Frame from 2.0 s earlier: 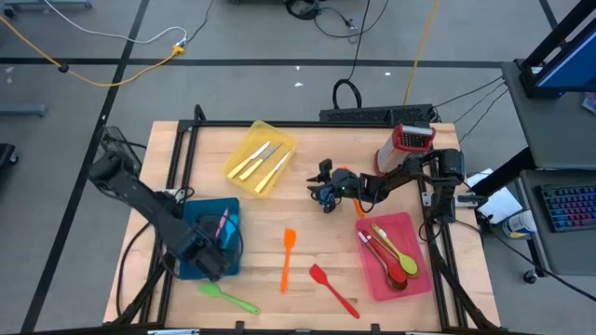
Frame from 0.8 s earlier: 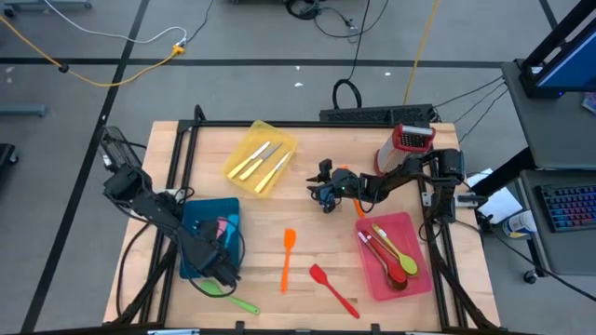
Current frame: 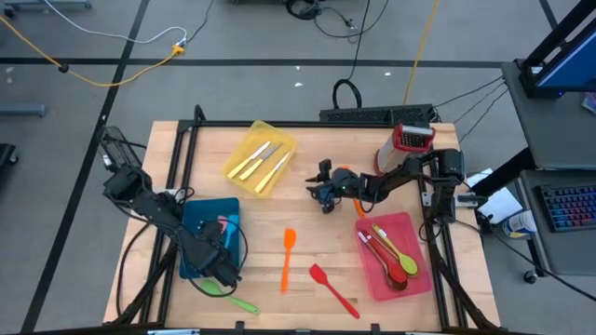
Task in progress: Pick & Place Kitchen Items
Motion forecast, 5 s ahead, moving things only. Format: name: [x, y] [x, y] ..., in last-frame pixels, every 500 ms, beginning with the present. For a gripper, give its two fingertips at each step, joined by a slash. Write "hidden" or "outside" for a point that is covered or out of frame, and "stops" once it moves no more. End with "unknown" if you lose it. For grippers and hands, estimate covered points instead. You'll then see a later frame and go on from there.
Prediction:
robot's left gripper: [199, 243]/[207, 246] [204, 238]/[212, 240] [211, 227]/[219, 229] [233, 205]/[241, 209] [238, 192]/[245, 197] [243, 184]/[250, 189] [252, 181]/[258, 186] [271, 178]/[276, 184] [278, 171]/[284, 178] stops
robot's right gripper: [305, 187]/[305, 181] [299, 205]/[297, 195] [299, 193]/[300, 182] [323, 178]/[328, 169] [346, 186]/[353, 180] [347, 187]/[354, 181] [352, 182]/[353, 182] [348, 182]/[348, 182] [342, 183]/[347, 178] [358, 193]/[362, 189] [357, 194]/[362, 188]

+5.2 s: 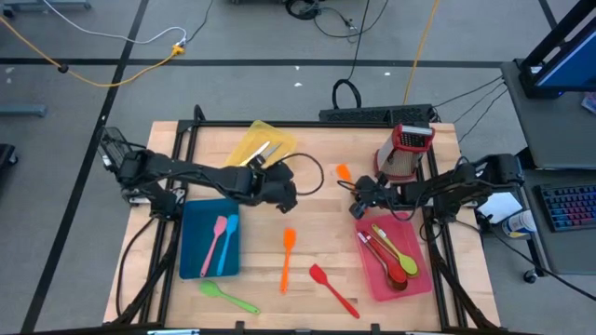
robot's left gripper: [282, 172]/[287, 179] [309, 170]/[312, 178] [306, 171]/[308, 178] [318, 173]/[320, 180] [330, 168]/[332, 174] [333, 169]/[335, 177] [331, 170]/[333, 181] stops
robot's right gripper: [358, 193]/[360, 190] [349, 198]/[349, 198] [343, 194]/[346, 188] [355, 190]/[360, 184] [356, 194]/[358, 190] [347, 196]/[349, 192] [344, 185]/[349, 177] [340, 178]/[346, 171] [343, 174]/[344, 173] stops

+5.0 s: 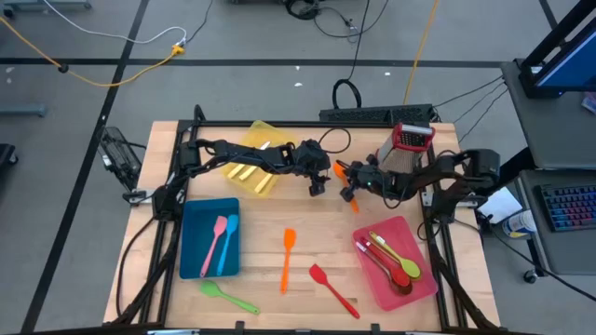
orange spatula: [346, 187] [347, 186] [346, 185] [347, 181] [355, 188] [358, 190] [373, 188] [375, 189] [380, 189] [382, 190] [373, 198]
robot's left gripper: [328, 167]/[330, 179] [330, 169]/[333, 181] [328, 173]/[330, 185] [324, 173]/[327, 185] [318, 175]/[321, 187] [318, 182]/[320, 194] [342, 187]/[344, 200] [356, 184]/[359, 199] [356, 191]/[358, 208] [352, 195]/[354, 208] [346, 205]/[346, 212]
robot's right gripper: [343, 170]/[343, 170] [337, 170]/[343, 165] [333, 172]/[341, 166] [337, 173]/[337, 172] [332, 173]/[333, 172] [329, 177]/[330, 176] [347, 176]/[347, 175] [346, 186]/[346, 185] [358, 193]/[357, 192] [361, 200]/[360, 198] [344, 213]/[343, 211]

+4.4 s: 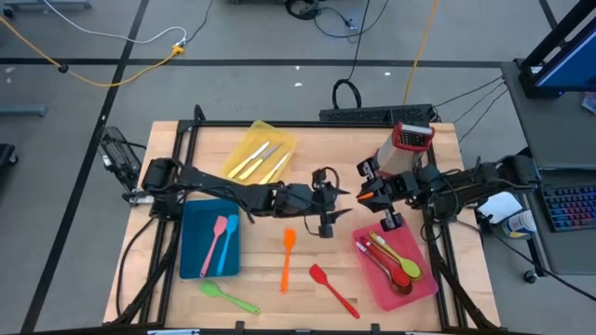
orange spatula: [384, 189] [375, 197] [366, 204] [364, 206] [365, 211] [364, 213] [362, 215] [359, 214] [359, 214] [348, 211] [326, 206]
robot's left gripper: [350, 194]/[352, 210] [349, 209]/[348, 217] [343, 196]/[344, 203] [343, 188]/[344, 196] [350, 209]/[347, 217] [358, 205]/[355, 223] [359, 207]/[356, 218] [357, 205]/[356, 212] [356, 207]/[355, 210] [354, 208]/[354, 210] [339, 201]/[339, 203]
robot's right gripper: [359, 198]/[359, 197] [344, 210]/[343, 209] [343, 220]/[342, 219] [340, 222]/[339, 220] [341, 226]/[340, 224] [339, 231]/[338, 230] [338, 231]/[337, 230] [332, 225]/[331, 223] [332, 225]/[331, 223] [338, 228]/[333, 217] [357, 215]/[352, 201]

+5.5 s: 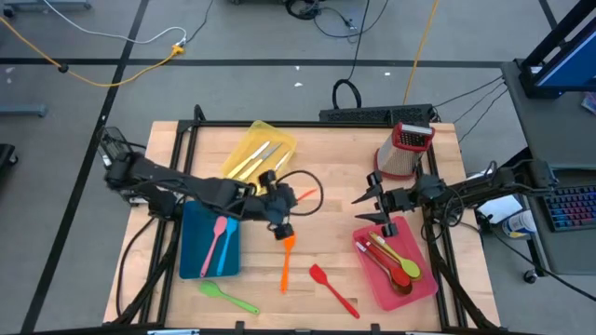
orange spatula: [293, 203] [248, 216] [219, 228] [209, 236] [203, 241] stops
robot's left gripper: [298, 201]/[298, 202] [248, 215]/[249, 216] [216, 236]/[217, 236] [198, 245]/[201, 246] [195, 242]/[199, 243] [196, 243]/[200, 244] [209, 237]/[212, 238] [243, 220]/[246, 222] [299, 248]/[301, 251] [285, 242]/[292, 251] [290, 235]/[298, 243]

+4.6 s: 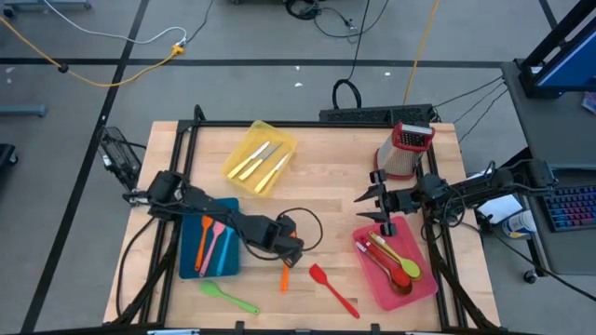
orange spatula: [287, 258] [287, 258] [288, 258] [288, 258] [286, 257] [278, 250] [262, 242] [230, 240] [215, 247] [213, 244] [217, 241]
robot's left gripper: [280, 240]/[289, 248] [289, 233]/[297, 241] [288, 234]/[298, 243] [283, 234]/[293, 243] [290, 239]/[294, 242] [292, 236]/[293, 237] [282, 223]/[283, 224] [246, 214]/[247, 215] [225, 225]/[227, 226] [217, 221]/[219, 221] [234, 214]/[235, 215]

